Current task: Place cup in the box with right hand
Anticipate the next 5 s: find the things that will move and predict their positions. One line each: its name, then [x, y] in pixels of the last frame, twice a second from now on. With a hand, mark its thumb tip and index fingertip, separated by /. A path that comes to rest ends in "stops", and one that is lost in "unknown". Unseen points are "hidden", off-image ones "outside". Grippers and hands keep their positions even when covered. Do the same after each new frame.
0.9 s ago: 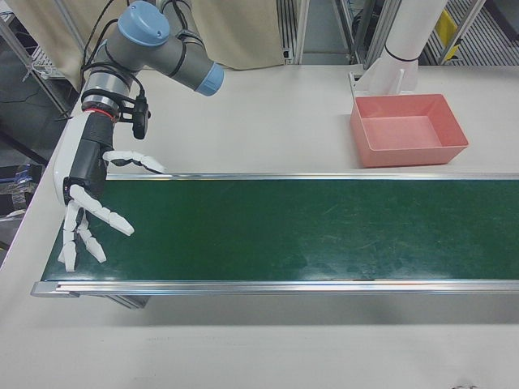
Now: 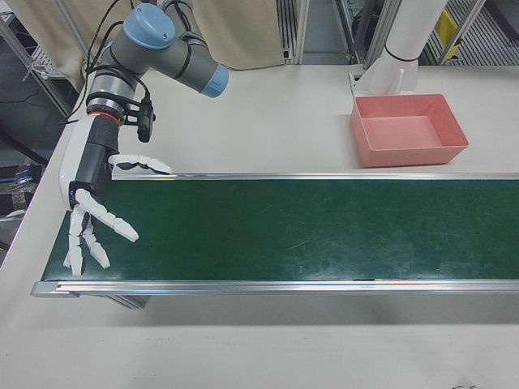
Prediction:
blue plastic cup: hidden hidden hidden hidden hidden hidden hidden hidden [489, 215] [470, 215] [415, 214]
five-fingered robot hand: [173, 172]/[137, 239] [180, 188]/[155, 238] [198, 180]/[162, 253] [215, 173]/[169, 267] [231, 169]/[181, 273] [245, 171]/[200, 269] [256, 176]/[214, 266] [262, 185]/[221, 266] [268, 193]/[229, 267] [276, 194]/[237, 266] [294, 190]/[261, 260]

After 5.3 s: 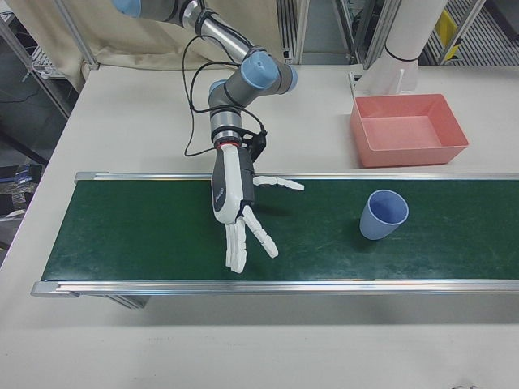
blue plastic cup: [384, 214] [354, 214] [327, 212] [300, 209] [292, 196] [350, 145] [408, 94] [412, 92] [412, 96] [411, 105] [400, 132]
five-fingered robot hand: [304, 188]/[275, 256] [306, 188]/[278, 256] [304, 192]/[281, 249] [301, 196]/[285, 242] [310, 186]/[302, 224] [357, 131]/[368, 171] [403, 77]/[433, 118] [411, 80]/[435, 110] [414, 87]/[438, 113] [417, 88]/[453, 116] [421, 82]/[468, 106]

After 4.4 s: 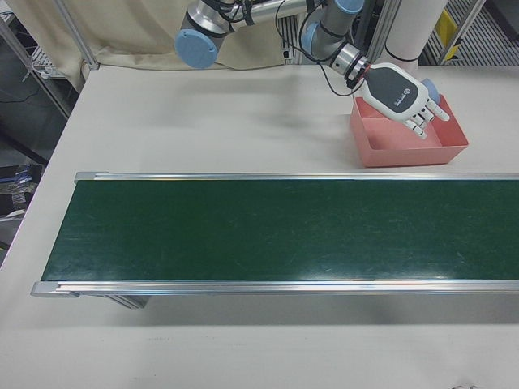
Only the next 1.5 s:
blue plastic cup: [414, 97] [404, 124] [394, 148] [394, 148]
five-fingered robot hand: [416, 89]/[448, 119] [420, 84]/[464, 109] [410, 82]/[452, 111] [319, 104]/[281, 185]

